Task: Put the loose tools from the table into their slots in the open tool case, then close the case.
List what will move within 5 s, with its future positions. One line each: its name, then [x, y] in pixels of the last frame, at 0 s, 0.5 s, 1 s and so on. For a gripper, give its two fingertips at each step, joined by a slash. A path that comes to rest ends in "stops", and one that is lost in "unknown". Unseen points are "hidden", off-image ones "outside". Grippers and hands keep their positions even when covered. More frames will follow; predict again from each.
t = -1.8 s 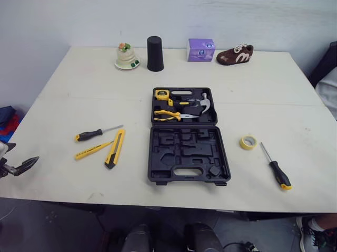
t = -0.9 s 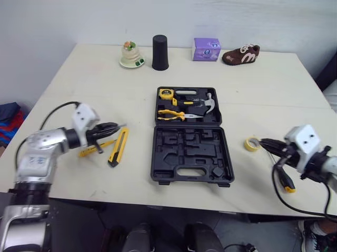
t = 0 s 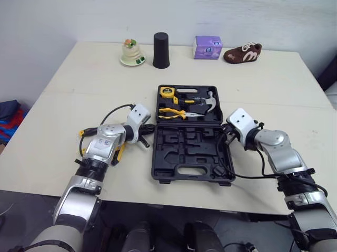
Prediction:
black tool case: [190, 135] [189, 149] [189, 157] stops
black and yellow screwdriver: [100, 131] [100, 131] [100, 131] [100, 131] [100, 131] [100, 131] [101, 127] [104, 118] [106, 109] [158, 133] [181, 148]
left gripper: [156, 126]/[156, 129] [155, 134]/[155, 136] [151, 138]/[152, 142] [127, 132]/[132, 140] [42, 127]/[62, 142] [22, 135]/[44, 148] [58, 122]/[74, 136] [74, 117]/[86, 128] [91, 112]/[99, 121] [147, 132]/[146, 141] [170, 144]/[166, 152]
right gripper: [222, 125]/[221, 128] [224, 139]/[223, 142] [229, 149]/[228, 152] [257, 152]/[250, 160] [319, 149]/[295, 171] outside [302, 134]/[280, 158] [277, 133]/[258, 159] [253, 132]/[237, 161] [252, 145]/[237, 174] [250, 151]/[236, 180]

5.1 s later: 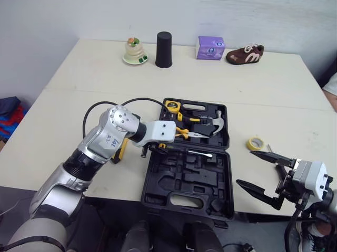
left gripper: [172, 146]/[168, 153] [174, 148]/[171, 154] [180, 147]/[177, 154] [183, 149]/[182, 154] [187, 152]/[186, 155] [190, 153]/[189, 156] [129, 125]/[136, 150] [20, 137]/[45, 148] [100, 125]/[114, 146] [148, 125]/[155, 153] [167, 130]/[171, 162]
right gripper: [250, 152]/[236, 181] [250, 153]/[235, 181] [251, 155]/[236, 182] [249, 156]/[234, 183] [249, 157]/[234, 184] [251, 157]/[235, 184] [334, 164]/[310, 183] outside [335, 171]/[308, 185] [320, 175]/[293, 183] [302, 181]/[282, 184]

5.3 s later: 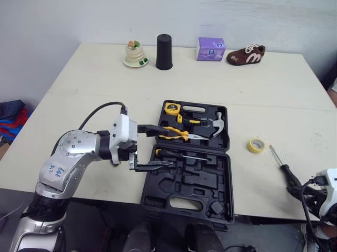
black and yellow screwdriver: [286, 171] [258, 169] [229, 168] [200, 166] [198, 166] stops
left gripper: [170, 131]/[174, 163] [161, 136]/[165, 167] [152, 141]/[155, 171] [143, 146]/[146, 175] [142, 146]/[146, 175] [143, 146]/[146, 175] [143, 145]/[147, 174] [143, 144]/[147, 173] [129, 140]/[136, 167] [68, 137]/[86, 157] [21, 139]/[47, 150]
right gripper: [299, 184]/[286, 187] [266, 177]/[258, 181] [234, 170]/[229, 176] [202, 164]/[201, 170] [201, 163]/[199, 169] [198, 155]/[196, 166] [195, 156]/[194, 165] [192, 163]/[192, 166] [212, 156]/[210, 163] [246, 146]/[241, 159] outside

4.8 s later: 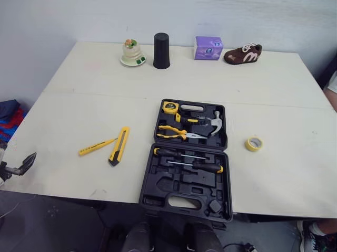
yellow voltage tester pen: [96, 148] [96, 148] [96, 148] [96, 148] [100, 147] [124, 140] [143, 150] [162, 160] [177, 168] stops
left gripper: [8, 142]/[36, 152] [41, 133]/[64, 146] [84, 140]/[96, 156] [92, 139]/[100, 156] [97, 145]/[100, 152] [122, 137]/[123, 146] [141, 146]/[140, 155] [160, 156]/[158, 164] [176, 162]/[173, 170] [181, 151]/[178, 166] [179, 158]/[177, 166]
right gripper: outside [336, 165]/[318, 182] [268, 136]/[251, 162] [234, 139]/[222, 173] [233, 139]/[221, 173] [238, 148]/[229, 180] [239, 151]/[229, 183] [241, 154]/[230, 185] stops

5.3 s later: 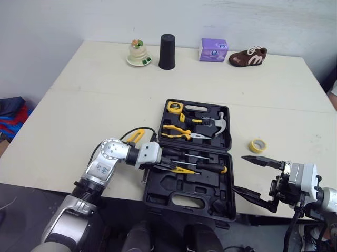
yellow utility knife: [125, 148] [125, 148] [125, 148] [125, 148] [125, 148] [125, 148] [125, 146] [135, 148] [175, 171] [181, 178] [187, 185]
left gripper: [177, 164]/[176, 167] [177, 165]/[176, 168] [135, 131]/[139, 142] [41, 137]/[63, 149] [70, 134]/[88, 149] [103, 138]/[120, 151] [119, 140]/[131, 150] [134, 143]/[139, 153] [176, 164]/[175, 180] [181, 170]/[180, 186] [186, 177]/[186, 192]
right gripper: [241, 156]/[231, 186] [242, 156]/[231, 185] [336, 166]/[312, 184] outside [335, 156]/[308, 172] [268, 141]/[251, 169] [245, 140]/[231, 172] [250, 150]/[237, 181] [256, 165]/[247, 197] [257, 166]/[247, 198] [258, 167]/[247, 198]

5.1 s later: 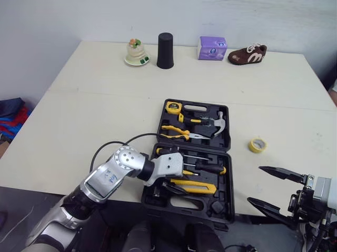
left gripper: [187, 178]/[187, 193] [193, 176]/[188, 204] [189, 182]/[186, 185] [189, 189]/[187, 192] [189, 188]/[187, 191] [143, 166]/[150, 173] [67, 131]/[87, 142] [81, 121]/[101, 134] [147, 113]/[158, 139] [156, 117]/[166, 144] [165, 121]/[173, 150]
right gripper: [259, 167]/[247, 198] [259, 167]/[247, 198] [263, 169]/[251, 199] [263, 171]/[251, 201] [264, 168]/[251, 198] outside outside [336, 151]/[309, 162] [274, 134]/[263, 155] [265, 138]/[258, 156] [256, 142]/[253, 158]

